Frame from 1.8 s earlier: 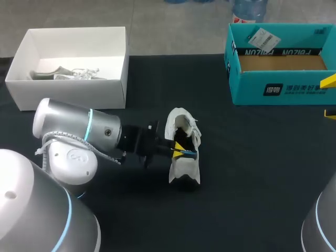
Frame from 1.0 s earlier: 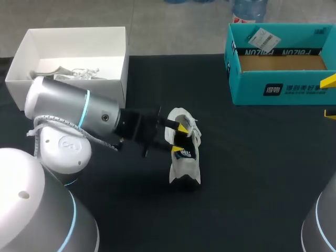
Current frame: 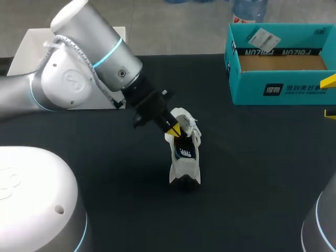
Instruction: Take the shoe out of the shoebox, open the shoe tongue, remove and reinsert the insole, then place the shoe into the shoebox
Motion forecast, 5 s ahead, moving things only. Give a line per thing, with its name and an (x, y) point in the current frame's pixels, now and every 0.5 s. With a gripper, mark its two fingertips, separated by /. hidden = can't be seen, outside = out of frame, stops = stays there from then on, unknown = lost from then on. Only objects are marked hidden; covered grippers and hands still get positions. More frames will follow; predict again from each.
robot's left gripper: (178, 134)/(178, 135) (177, 135)/(177, 135) (178, 134)/(177, 134) (179, 140)/(179, 140) (181, 151)/(180, 152) (182, 158)/(182, 158) (181, 151)/(181, 151) (183, 161)/(183, 161) (187, 162)/(186, 162) (183, 152)/(183, 152) (186, 155)/(185, 155)

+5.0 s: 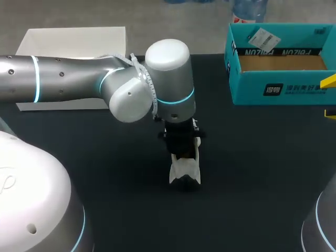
robot's left gripper: (186, 155)/(185, 155) (186, 159)/(186, 159) (187, 164)/(186, 164) (188, 163)/(188, 163) (189, 167)/(188, 167) (187, 152)/(186, 152) (184, 141)/(184, 141) (188, 140)/(179, 140) (196, 138)/(170, 138) (197, 135)/(169, 135) (195, 125)/(168, 125)

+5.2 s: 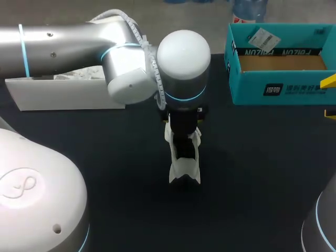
robot's left gripper: (196, 119)/(169, 120) (187, 103)/(167, 104) (178, 109)/(177, 109) (179, 125)/(178, 125) (181, 124)/(180, 124) (186, 122)/(185, 122) (178, 134)/(178, 134) (181, 129)/(181, 130) (181, 130)/(180, 131) (176, 130)/(176, 130) (181, 128)/(181, 128)

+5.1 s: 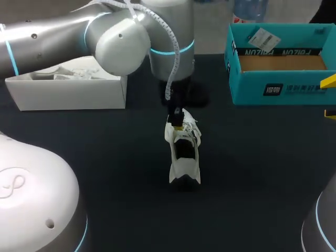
white and black sneaker: (184, 149) (184, 149) (184, 149) (184, 149) (181, 147) (179, 145) (186, 138) (189, 110) (188, 91) (181, 87) (148, 67)
robot's left gripper: (179, 129)/(179, 129) (177, 148)/(176, 153) (187, 154)/(183, 177) (187, 160)/(186, 184) (184, 165)/(185, 187) (185, 175)/(185, 180) (187, 170)/(187, 175) (188, 147)/(187, 151) (186, 129)/(184, 133) (177, 123)/(175, 127) (144, 102)/(143, 106)

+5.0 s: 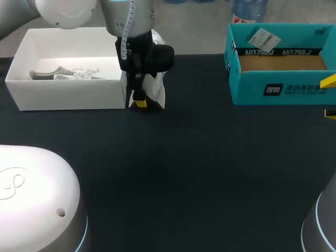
white and black sneaker: (148, 67) (118, 53) (82, 39) (54, 32) (40, 25) (35, 20) (41, 20) (46, 19) (51, 20) (53, 23) (54, 26)
robot's left gripper: (144, 102)/(143, 106) (111, 83)/(109, 87) (73, 66)/(72, 70) (48, 57)/(47, 60) (35, 48)/(34, 51) (31, 43)/(30, 45) (32, 41)/(30, 43) (30, 38)/(28, 40) (25, 36)/(21, 37) (18, 28)/(13, 28) (16, 26)/(12, 25)

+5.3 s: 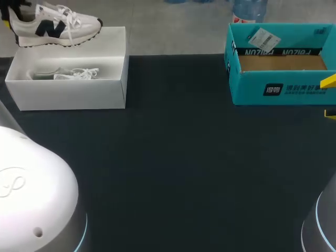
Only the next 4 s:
white and black sneaker: (55, 28) (65, 41) (74, 53) (77, 59) (79, 63) stops
robot's left gripper: (16, 29)/(11, 28) (27, 41)/(22, 40) (38, 50)/(34, 49) (45, 62)/(41, 61) (50, 63)/(38, 61) (54, 57)/(33, 55) (49, 43)/(27, 42) (45, 35)/(21, 34) (43, 37)/(18, 37)

